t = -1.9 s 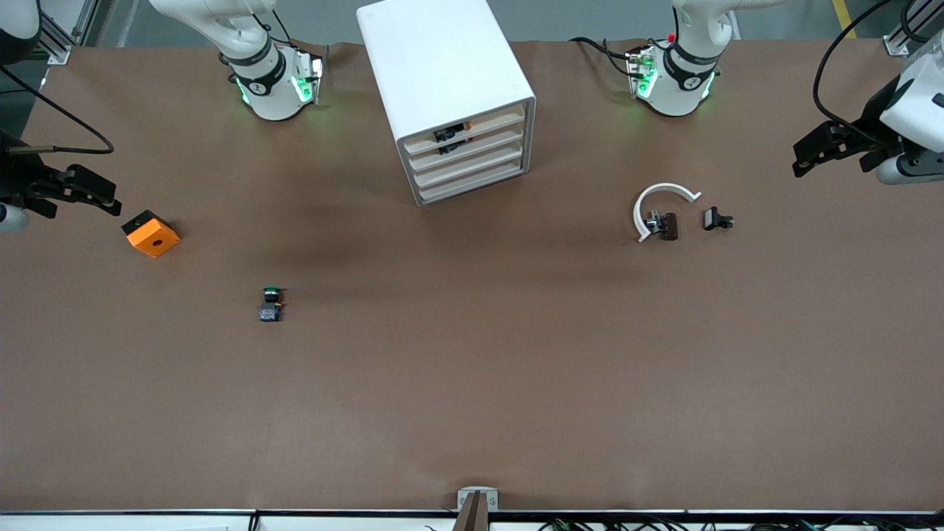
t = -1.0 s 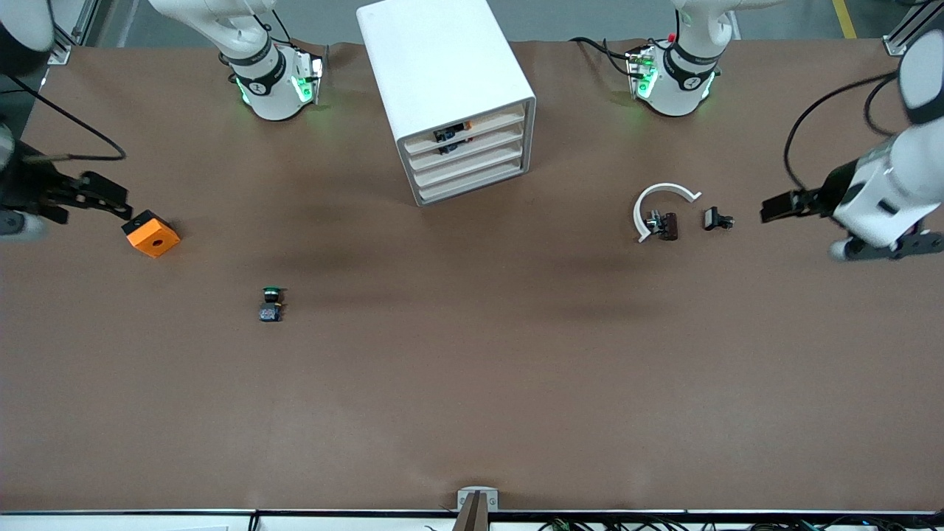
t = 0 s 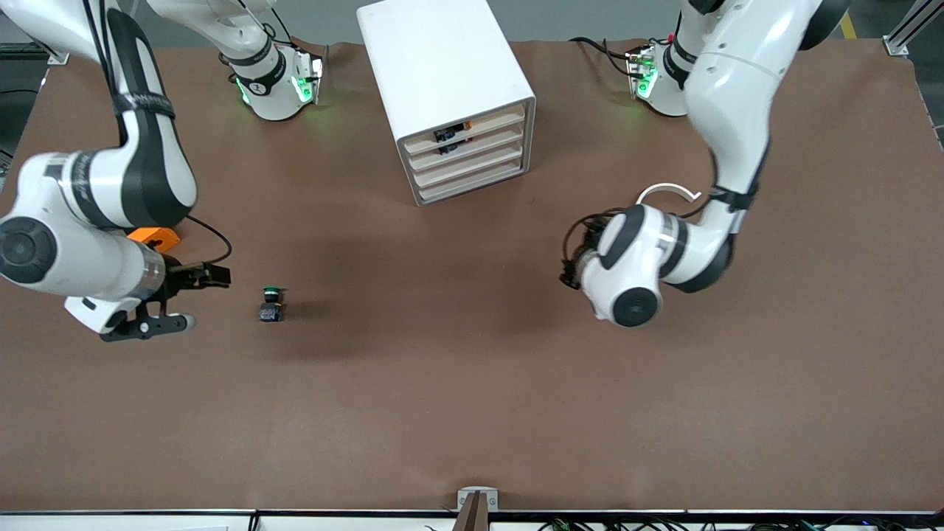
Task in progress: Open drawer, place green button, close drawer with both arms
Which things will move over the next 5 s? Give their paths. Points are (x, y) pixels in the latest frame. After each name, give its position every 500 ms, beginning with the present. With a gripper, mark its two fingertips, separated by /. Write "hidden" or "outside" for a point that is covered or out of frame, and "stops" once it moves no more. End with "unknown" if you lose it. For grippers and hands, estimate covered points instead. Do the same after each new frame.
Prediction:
green push button: (271, 304) (271, 304) (271, 304) (271, 304) (271, 304) (269, 306) (262, 296) (313, 259) (396, 221) (456, 214) (484, 230)
white drawer: (451, 124) (451, 124) (451, 124) (451, 124) (452, 125) (464, 152) (478, 183) (485, 199) stops
robot's left gripper: (567, 260)/(586, 225) (499, 218)/(504, 184) (471, 185)/(470, 154) (471, 172)/(469, 155) (469, 159)/(469, 153) (481, 184)/(480, 181) (500, 220)/(500, 216) (510, 255)/(509, 229) (520, 282)/(522, 245) (566, 309)/(577, 265) (612, 315)/(636, 272)
robot's right gripper: (177, 289)/(224, 282) (217, 319)/(259, 316) (238, 321)/(277, 320) (246, 313)/(285, 312) (252, 311)/(287, 309) (261, 312)/(278, 312) (252, 313)/(270, 312) (288, 263)/(308, 267) (395, 212)/(411, 223) (453, 212)/(464, 227) (477, 225)/(485, 240)

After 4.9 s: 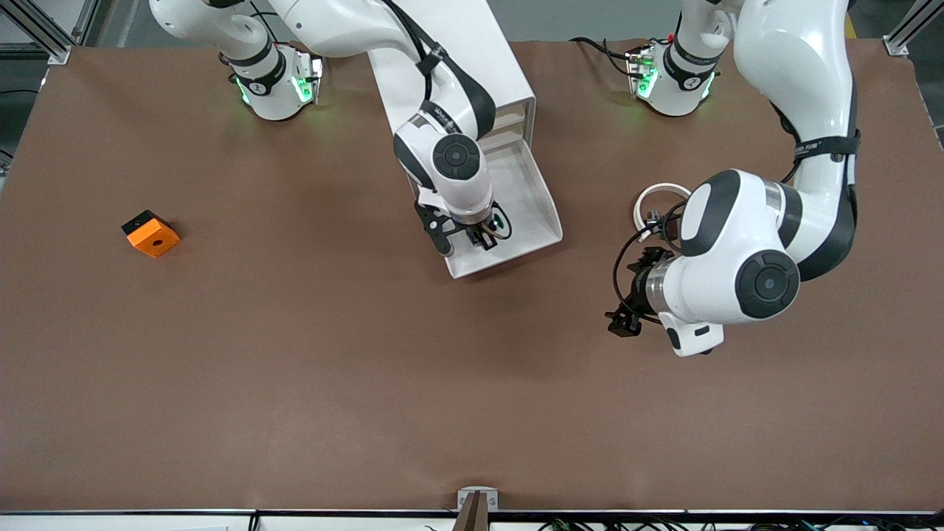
green push button: (484, 230) (488, 230) (488, 230) (488, 230) (487, 228) (472, 197) hidden hidden hidden hidden hidden
white drawer: (487, 205) (487, 205) (487, 205) (487, 205) (486, 203) (472, 172) (460, 143) (451, 124) stops
robot's left gripper: (609, 315)/(629, 271) (630, 300)/(672, 272) (628, 290)/(674, 269) (562, 296)/(603, 288) (507, 279)/(545, 275) (479, 236)/(516, 232) (455, 196)/(491, 192) (449, 187)/(485, 181) (536, 284)/(575, 265) (691, 305)/(737, 286) (768, 243)/(826, 232)
robot's right gripper: (475, 226)/(484, 240) (478, 221)/(490, 242) (432, 179)/(460, 214) (235, 150)/(280, 172) (113, 174)/(161, 177) (84, 193)/(136, 193) (45, 189)/(103, 188) stops

